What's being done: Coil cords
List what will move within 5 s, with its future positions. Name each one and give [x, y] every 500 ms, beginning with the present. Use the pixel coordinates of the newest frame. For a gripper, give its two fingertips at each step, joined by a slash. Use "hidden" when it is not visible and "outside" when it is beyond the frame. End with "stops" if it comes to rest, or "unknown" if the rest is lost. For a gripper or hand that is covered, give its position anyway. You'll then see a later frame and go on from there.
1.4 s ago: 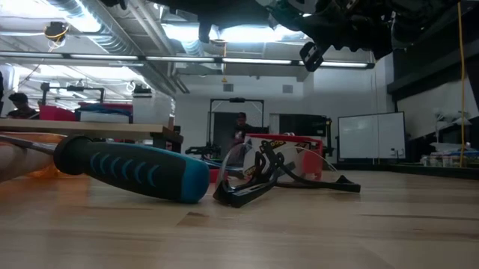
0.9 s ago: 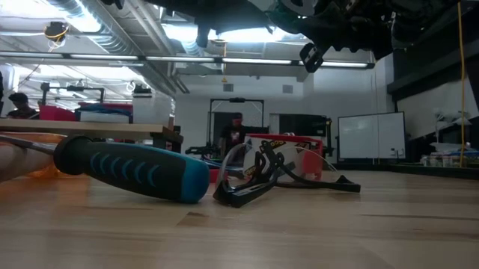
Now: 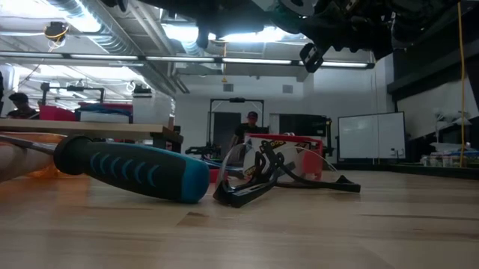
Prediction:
green and gray cord reel: [296, 11] [296, 11] [296, 10] [295, 7] [271, 21] [214, 61] [162, 102] [125, 148] hidden hidden hidden
robot's left gripper: [263, 27]/[268, 21] [264, 19]/[271, 10] [270, 15]/[273, 8] [272, 12]/[272, 12] [267, 21]/[267, 21] [211, 59]/[211, 59] [146, 97]/[146, 97] [113, 150]/[113, 150] [94, 172]/[94, 172] [75, 183]/[88, 175] [81, 155]/[88, 148]
robot's right gripper: [296, 26]/[296, 27] [296, 25]/[295, 26] [296, 25]/[295, 26] [296, 24]/[295, 26] [295, 23]/[294, 26] [305, 40]/[303, 43] [315, 49]/[313, 52] [312, 51]/[310, 54] [311, 51]/[309, 54] [311, 50]/[310, 53] [318, 34]/[316, 37]

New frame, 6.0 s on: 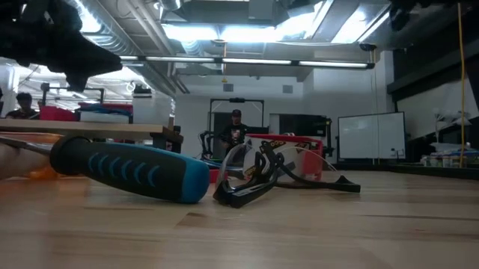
robot's left gripper: [121, 66]/[120, 62] [116, 55]/[113, 51] [103, 28]/[96, 23] [103, 36]/[94, 31] [102, 42]/[94, 38] [102, 40]/[94, 35] [103, 36]/[94, 31] [103, 36]/[94, 31] [103, 30]/[95, 25] [104, 35]/[96, 31] [125, 54]/[124, 51]
robot's right gripper: outside outside outside outside [432, 4]/[430, 7] [387, 19]/[386, 21] [373, 67]/[372, 69] [367, 84]/[367, 86] [366, 79]/[365, 81] [371, 69]/[370, 72] [382, 70]/[381, 73]

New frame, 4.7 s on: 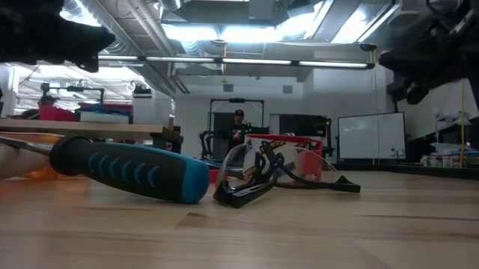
robot's left gripper: [113, 39]/[107, 35] [127, 58]/[125, 55] [106, 49]/[99, 44] stops
robot's right gripper: [378, 64]/[376, 67] [380, 79]/[379, 82] [377, 90]/[376, 92] [386, 63]/[383, 66] [384, 49]/[381, 51] [386, 80]/[383, 82] [385, 90]/[382, 91] [384, 98]/[381, 99] stops

